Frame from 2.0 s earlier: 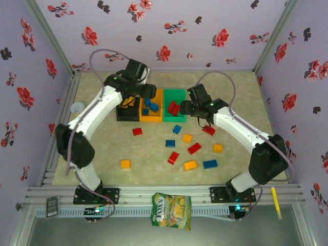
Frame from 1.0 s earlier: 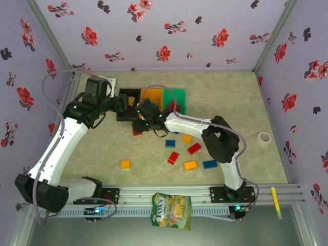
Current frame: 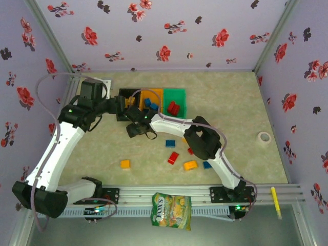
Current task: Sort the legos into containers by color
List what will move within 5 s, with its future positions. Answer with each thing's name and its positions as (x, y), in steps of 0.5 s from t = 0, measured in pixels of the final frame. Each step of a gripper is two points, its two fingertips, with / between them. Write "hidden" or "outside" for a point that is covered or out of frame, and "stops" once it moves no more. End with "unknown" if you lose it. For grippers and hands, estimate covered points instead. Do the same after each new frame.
robot's left gripper: (109, 100)/(122, 100) (109, 101)/(122, 101) (109, 101)/(122, 102) (112, 100)/(125, 100) (113, 99)/(126, 99) (115, 101)/(126, 101) (116, 103)/(129, 103) (133, 118)/(145, 117) (150, 130)/(163, 129) (161, 137)/(175, 138) (163, 143)/(177, 145)
robot's right gripper: (132, 132)/(143, 128) (134, 133)/(143, 130) (135, 133)/(141, 129) (147, 136)/(153, 132) (158, 119)/(165, 117) (173, 95)/(180, 95) (171, 96)/(182, 94) (187, 92)/(200, 93) (195, 97)/(208, 98) (199, 97)/(213, 100) (200, 98)/(215, 101)

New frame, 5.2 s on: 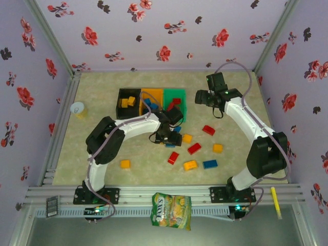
blue lego brick: (170, 143) (171, 143) hidden hidden hidden (154, 100) stops
robot's left gripper: (164, 144)/(177, 145) (168, 143)/(176, 144) (158, 130)/(166, 131) (150, 97)/(158, 98) (150, 95)/(158, 96) (148, 94)/(159, 96) (143, 93)/(155, 95) (135, 98)/(148, 99) (127, 95)/(140, 95) (124, 96)/(137, 96) (123, 96)/(137, 96)
robot's right gripper: (200, 98)/(215, 101) (201, 98)/(215, 101) (202, 98)/(216, 101) (203, 99)/(218, 102) (206, 99)/(221, 102) (206, 99)/(221, 102) (197, 113)/(211, 115) (185, 134)/(197, 130) (183, 143)/(193, 138) (184, 141)/(193, 134) (184, 139)/(192, 133)

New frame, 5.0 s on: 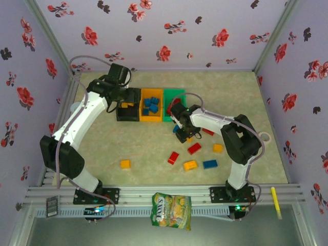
yellow lego brick: (188, 138) (188, 137) (181, 127) (174, 118) (155, 106) (137, 99) (133, 106) (133, 111) (133, 111) hidden hidden
robot's left gripper: (123, 96)/(137, 96) (122, 96)/(136, 97) (122, 98)/(136, 98) (117, 97)/(131, 97) (110, 106)/(124, 105) (106, 116)/(121, 114) (109, 133)/(123, 130) (117, 153)/(131, 149) (120, 161)/(133, 157) (121, 166)/(133, 163) (124, 164)/(132, 163)
robot's right gripper: (184, 139)/(192, 133) (184, 138)/(191, 133) (186, 136)/(191, 133) (174, 119)/(179, 117) (149, 95)/(154, 93) (132, 92)/(136, 91) (126, 93)/(134, 91) (139, 94)/(149, 92) (149, 93)/(161, 91) (150, 95)/(162, 93) (154, 98)/(165, 95)

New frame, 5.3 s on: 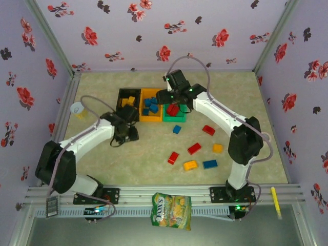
robot's left gripper: (127, 140)/(134, 138) (125, 99)/(132, 98) (123, 99)/(132, 99) (119, 96)/(130, 96) (115, 99)/(127, 98) stops
robot's right gripper: (160, 98)/(172, 96) (169, 103)/(181, 101) (173, 105)/(185, 103) (173, 105)/(185, 103) (192, 115)/(204, 114) (202, 126)/(215, 125) (205, 129)/(219, 129) (203, 128)/(216, 128) (202, 129)/(214, 129) (203, 130)/(214, 129) (206, 127)/(212, 126)

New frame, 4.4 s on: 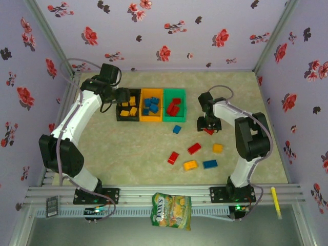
long red lego brick: (209, 130) (209, 129) (205, 121) (194, 111) (180, 105) (178, 111) (178, 111) hidden hidden hidden hidden
robot's left gripper: (113, 98)/(126, 97) (113, 99)/(125, 98) (111, 98)/(124, 97) (110, 98)/(123, 96) (106, 100)/(120, 98) (114, 107)/(128, 106) (152, 126)/(164, 129) (170, 129)/(180, 134) (171, 127)/(181, 132) (174, 127)/(180, 130) (173, 120)/(178, 122)
robot's right gripper: (202, 130)/(214, 129) (205, 128)/(214, 127) (205, 125)/(210, 125) (191, 106)/(196, 106) (173, 98)/(184, 98) (176, 100)/(188, 100) (187, 100)/(200, 101) (200, 101)/(214, 104) (203, 101)/(217, 103) stops

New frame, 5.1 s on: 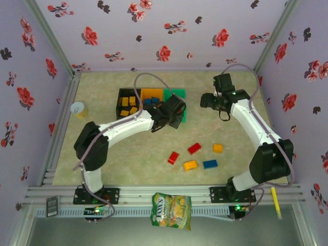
yellow lego brick: (218, 148) (218, 148) (218, 148) (218, 148) (218, 148) (218, 148) (218, 148) (216, 148) (215, 148) (214, 147) (211, 136)
robot's left gripper: (172, 116)/(177, 118) (150, 97)/(155, 98) (148, 93)/(159, 95) (141, 94)/(154, 96) (139, 94)/(152, 96) (138, 97)/(151, 99) (138, 98)/(150, 100) (138, 98)/(150, 100) (138, 98)/(150, 100) (136, 99)/(149, 101) (133, 99)/(146, 101)
robot's right gripper: (205, 102)/(219, 105) (205, 106)/(218, 109) (204, 110)/(218, 113) (204, 127)/(217, 130) (210, 142)/(224, 147) (210, 146)/(225, 152) (207, 145)/(221, 149) (207, 144)/(221, 148) (209, 145)/(222, 148) (209, 144)/(219, 147) (209, 137)/(215, 139)

